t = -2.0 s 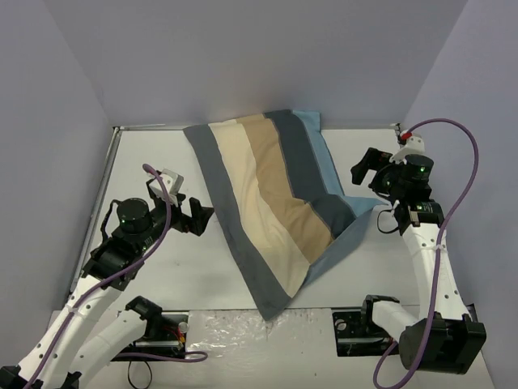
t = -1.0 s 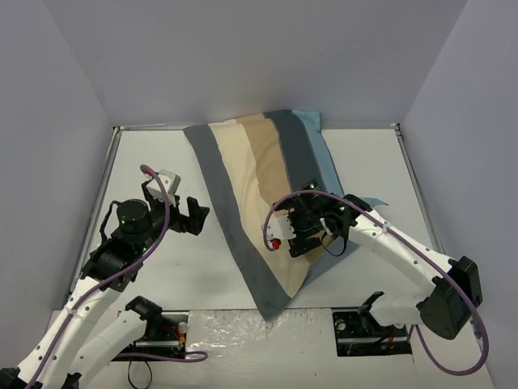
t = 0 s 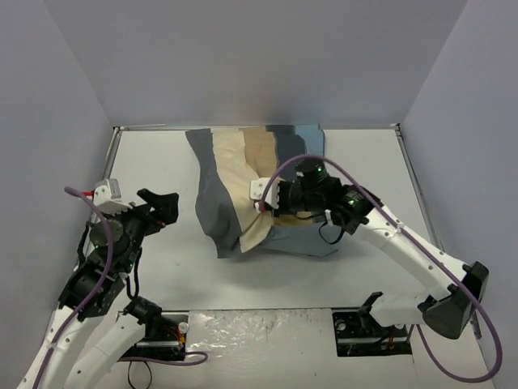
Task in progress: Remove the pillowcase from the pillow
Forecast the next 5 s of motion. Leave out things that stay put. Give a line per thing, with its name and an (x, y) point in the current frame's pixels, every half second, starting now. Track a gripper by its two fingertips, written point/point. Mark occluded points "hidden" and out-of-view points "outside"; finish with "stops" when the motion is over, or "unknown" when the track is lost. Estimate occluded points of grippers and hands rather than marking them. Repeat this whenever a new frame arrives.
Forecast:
blue striped pillowcase: (263, 190) (293, 192) (308, 181) (320, 166) (325, 164) (296, 158) (236, 161) (225, 171) (241, 187) (256, 204) (268, 206)
robot's left gripper: (150, 203)/(176, 192) (162, 176)/(187, 160) (200, 166)/(225, 182) (228, 140)/(248, 158) (258, 143)/(260, 146) (185, 100)/(186, 101) (162, 79)/(164, 80) (232, 124)/(233, 125) (235, 124)/(260, 132) (249, 140)/(274, 148) (246, 180)/(271, 186)
robot's right gripper: (264, 201)/(264, 198) (295, 157)/(296, 154) (313, 119)/(314, 116) (317, 119)/(319, 117) (314, 124)/(316, 121) (331, 107)/(334, 105) (329, 125)/(330, 124) (325, 179)/(327, 180) (357, 155)/(386, 154) (308, 185)/(329, 176) (322, 193)/(329, 192)

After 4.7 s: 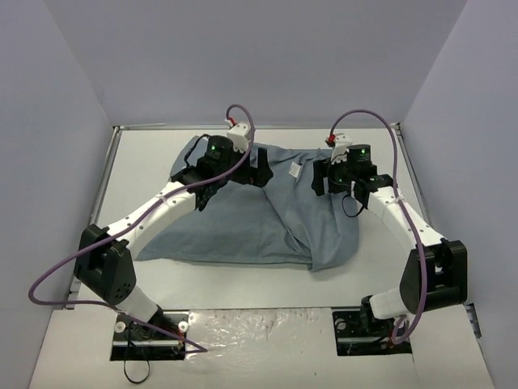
blue striped pillowcase: (259, 207) (272, 206) (280, 205) (274, 207) (269, 207) (262, 208) (255, 208) (251, 208) stops
cream pillow with yellow edge: hidden hidden (285, 205) (279, 207) (275, 207) (268, 208) (262, 208) (258, 208) stops
robot's left gripper: (246, 167)/(272, 174) (249, 183)/(274, 189) (262, 191)/(287, 195) (295, 190)/(319, 196) (283, 197)/(284, 197) (268, 181)/(278, 184) (310, 181)/(329, 191) (306, 196)/(324, 202) (303, 190)/(323, 192) (309, 198)/(317, 200) (303, 195)/(305, 195)
robot's right gripper: (313, 187)/(333, 181) (328, 192)/(330, 191) (355, 188)/(357, 187) (348, 192)/(349, 192) (366, 190)/(367, 190) (364, 207)/(365, 207) (357, 208)/(358, 208) stops

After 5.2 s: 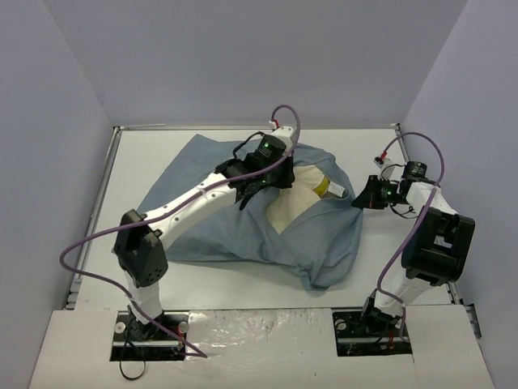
blue striped pillowcase: (247, 208) (246, 212) (243, 222) (247, 231) (247, 231) (250, 233) (252, 229) (249, 218) (251, 210) (244, 207) (236, 203)
cream pillow with yellow edge: (257, 206) (254, 206) (251, 214) (254, 221) (254, 221) (257, 224) (257, 217) (256, 204) (254, 196) (248, 190) (242, 183)
robot's left gripper: (291, 178)/(293, 178) (285, 173)/(286, 174) (290, 184)/(291, 184) (289, 187)/(290, 187) (288, 187)/(289, 187) (298, 199)/(299, 199) (303, 195)/(304, 195) (283, 157)/(284, 157) (284, 156)/(285, 156) (279, 147)/(280, 147) (271, 137)/(272, 137)
robot's right gripper: (353, 204)/(354, 204) (340, 194)/(341, 194) (326, 184)/(328, 184) (336, 169)/(349, 156) (322, 187)/(332, 175) (322, 177)/(323, 176) (317, 174)/(318, 173) (330, 182)/(331, 181) (341, 185)/(358, 168) (331, 212)/(351, 191) (338, 207)/(339, 205)

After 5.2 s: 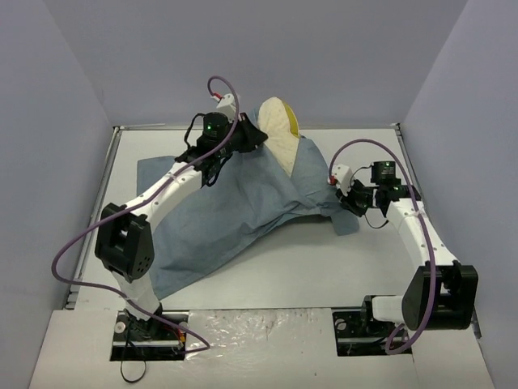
blue striped pillowcase: (232, 202) (219, 203) (214, 202) (214, 199) (231, 209) (237, 212) (240, 213) (277, 206) (275, 204) (274, 203) (264, 205)
cream pillow with yellow edge: (240, 180) (228, 172) (226, 169) (236, 168) (256, 193) (260, 202) (264, 205) (309, 193) (304, 194) (300, 194) (311, 192)
robot's left gripper: (265, 136)/(266, 135) (229, 121)/(230, 121) (224, 116)/(225, 115) (247, 115)/(247, 115) (287, 157)/(288, 157) (296, 163)/(297, 163) (289, 159)/(308, 161) (183, 155)/(209, 151) (205, 198)/(226, 194) (224, 194)/(225, 194) (167, 166)/(168, 166)
robot's right gripper: (342, 206)/(343, 205) (355, 211)/(355, 210) (344, 223)/(345, 222) (326, 234)/(328, 221) (329, 192)/(353, 169) (307, 196)/(330, 188) (320, 193)/(322, 193) (366, 181)/(369, 180) (362, 187)/(364, 186) (361, 189)/(363, 188) (367, 186)/(369, 185)

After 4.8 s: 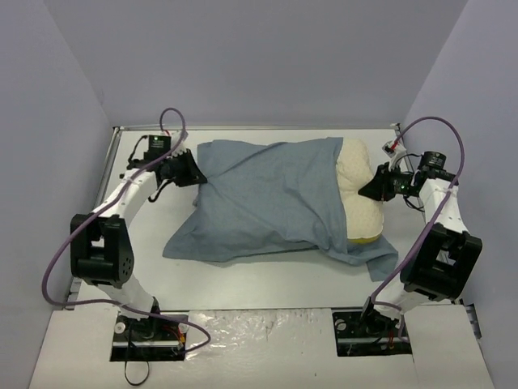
blue striped pillowcase: (274, 203) (255, 207) (270, 204) (260, 203) (240, 204) (234, 204) (235, 197) (239, 199) (215, 196) (206, 195) (205, 200)
cream pillow with yellow edge: (298, 194) (325, 189) (343, 189) (329, 190) (311, 190) (309, 190) (330, 181) (340, 186) (307, 194) (297, 197) (302, 193)
robot's left gripper: (203, 180)/(204, 180) (145, 176)/(145, 176) (130, 163)/(131, 162) (235, 191)/(254, 206) (228, 207)/(235, 230) (225, 212)/(226, 213) (188, 196)/(189, 197) (151, 184)/(156, 186) (223, 138)/(247, 154) (237, 153)/(258, 166) (243, 164)/(244, 165)
robot's right gripper: (360, 191)/(362, 190) (386, 183)/(388, 182) (420, 187)/(423, 186) (363, 189)/(365, 188) (364, 186)/(366, 184) (363, 186)/(365, 184) (395, 175)/(397, 174) (392, 181)/(396, 180) (370, 182)/(389, 164) (316, 188)/(325, 163) (309, 183)/(315, 159)

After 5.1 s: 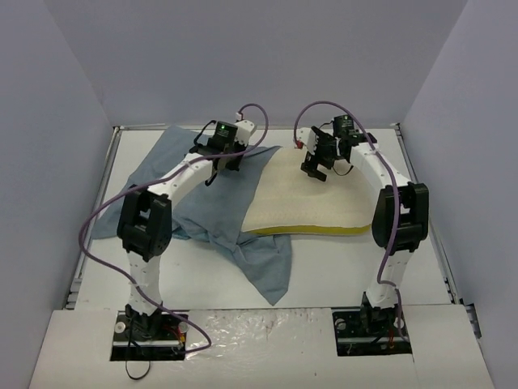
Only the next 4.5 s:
blue striped pillowcase: (205, 201) (203, 212) (202, 221) (215, 208) (206, 198) (205, 201) (208, 202) (202, 201) stops
cream pillow with yellow edge: (303, 191) (295, 195) (287, 199) (311, 168) (321, 176) (371, 170) (343, 198) (331, 206) stops
robot's left gripper: (237, 162)/(238, 163) (231, 171)/(232, 172) (231, 173)/(232, 173) (208, 152)/(209, 152) (171, 150)/(173, 149) (138, 164)/(139, 164) (177, 145)/(194, 143) (189, 168)/(217, 178) (178, 201)/(206, 214) (174, 200)/(204, 212)
robot's right gripper: (308, 176)/(315, 151) (288, 165)/(292, 139) (284, 167)/(284, 166) (304, 131)/(305, 129) (346, 143)/(347, 141) (399, 140)/(401, 139) (379, 175)/(381, 175) (376, 173)/(408, 167) (370, 191)/(403, 185) (379, 190)/(414, 189)

